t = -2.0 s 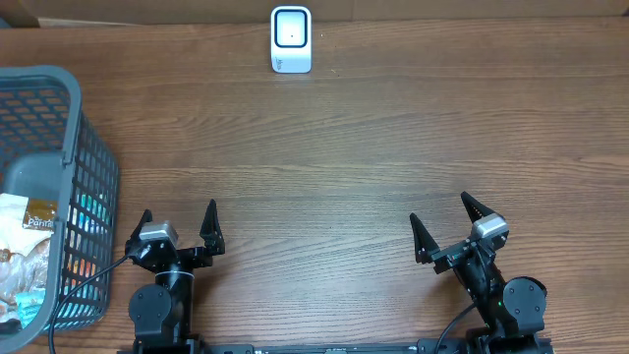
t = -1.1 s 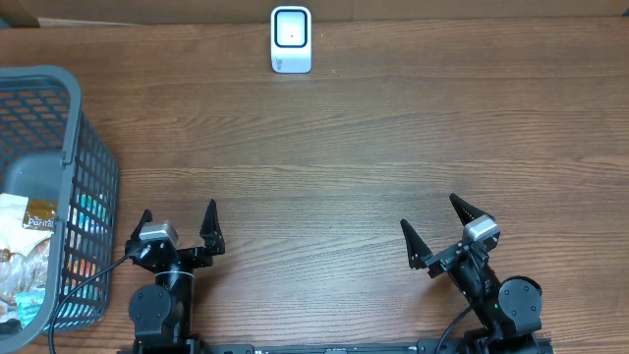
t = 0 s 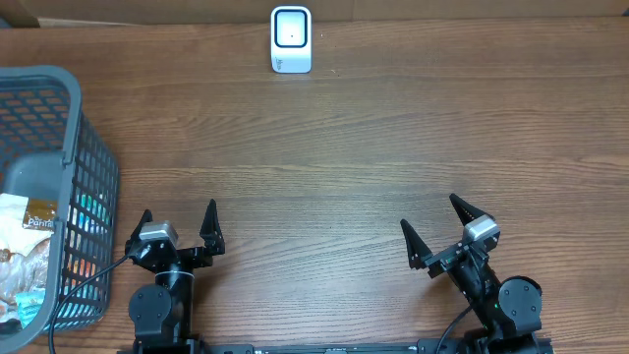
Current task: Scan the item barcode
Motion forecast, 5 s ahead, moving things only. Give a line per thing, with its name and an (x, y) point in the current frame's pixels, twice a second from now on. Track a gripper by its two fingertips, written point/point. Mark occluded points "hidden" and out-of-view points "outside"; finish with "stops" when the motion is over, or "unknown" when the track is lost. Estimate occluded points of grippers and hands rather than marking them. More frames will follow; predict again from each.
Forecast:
robot's left gripper: (154, 212)/(205, 204) (154, 212)/(205, 204) (151, 212)/(202, 203) (160, 206)/(212, 204) (145, 161)/(203, 158) (131, 105)/(195, 98) outside/(34, 103) outside outside outside/(4, 204) outside/(30, 201)

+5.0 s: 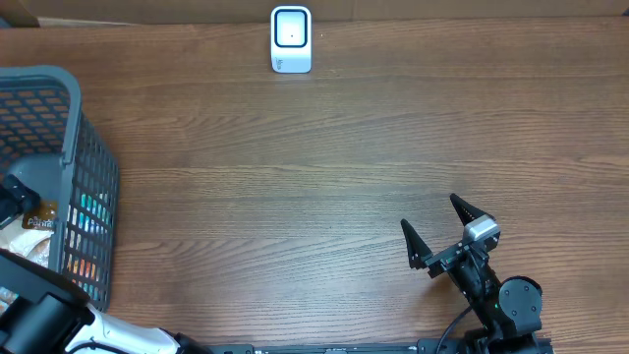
beige and brown snack pouch: (22, 245) (22, 245) (22, 246) (20, 239) (8, 181) (44, 96) (224, 96) (314, 139) (361, 185) (370, 191) (370, 191)
small teal tissue pack: (88, 213) (92, 211) (93, 206) (90, 196) (89, 195) (89, 195) hidden (89, 195) stops
robot's left gripper: outside/(30, 201) (12, 226)/(49, 200) (45, 233)/(59, 223) (23, 211)/(24, 211) outside outside (239, 23)/(239, 23) (340, 102)/(340, 102) (363, 138)/(363, 138) (318, 126)/(359, 114) (228, 48)/(283, 36)

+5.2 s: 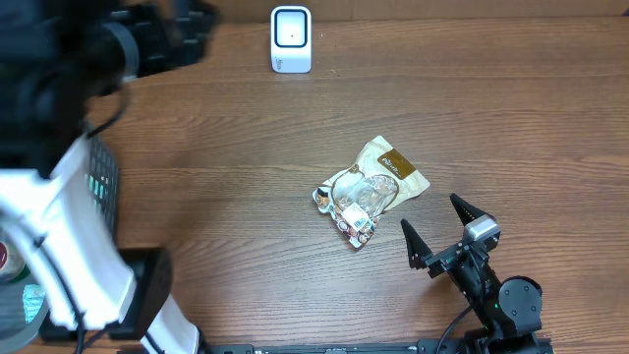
robot's left gripper: (134, 37)/(198, 17) outside/(38, 23) outside outside/(28, 156) (40, 195)/(73, 170) (70, 209)/(93, 193) (86, 205)/(86, 205) (15, 153)/(15, 153) (11, 181)/(38, 156) (74, 208)/(97, 189) (97, 193)/(97, 192)

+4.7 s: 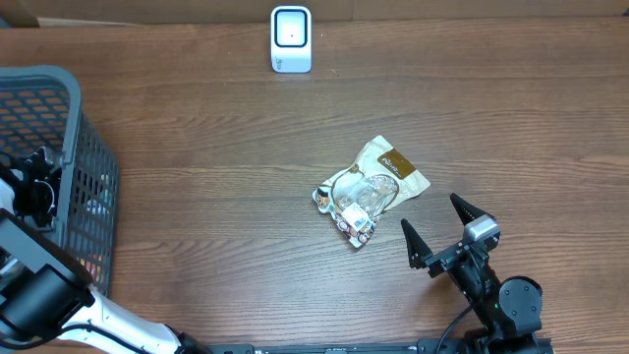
small teal tissue pack: (92, 195) hidden hidden (195, 125) (243, 145) (292, 165) stops
robot's left gripper: (82, 204)/(101, 189) (98, 195)/(99, 194) outside (106, 108)/(106, 108) (257, 140)/(257, 140) (281, 155)/(311, 150) (232, 108)/(277, 96) (20, 160)/(58, 119) (0, 236)/(25, 187) (53, 264)/(73, 228) (77, 279)/(92, 253)

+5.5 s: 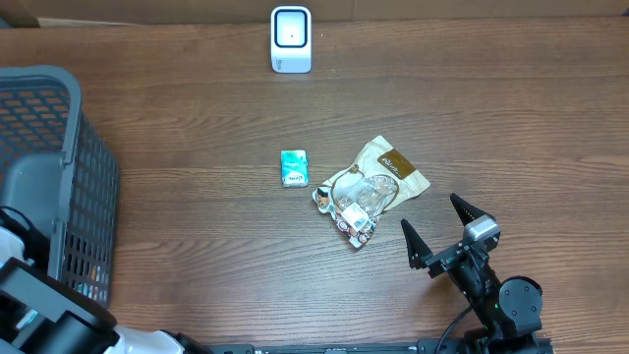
small orange tissue pack: (84, 267) (22, 217) (104, 187) (220, 180) (275, 188) (291, 192) stops
flat mint-green packet: (57, 303) (47, 292) stops
robot's left gripper: (91, 271)/(91, 271) (11, 203)/(11, 202) (85, 151)/(86, 151) (229, 155)/(230, 154) (275, 162)/(286, 155) (269, 89)/(270, 84) (274, 95)/(274, 95) (276, 104)/(276, 104) (276, 103)/(276, 103) (278, 103)/(278, 103) (284, 106)/(284, 105)

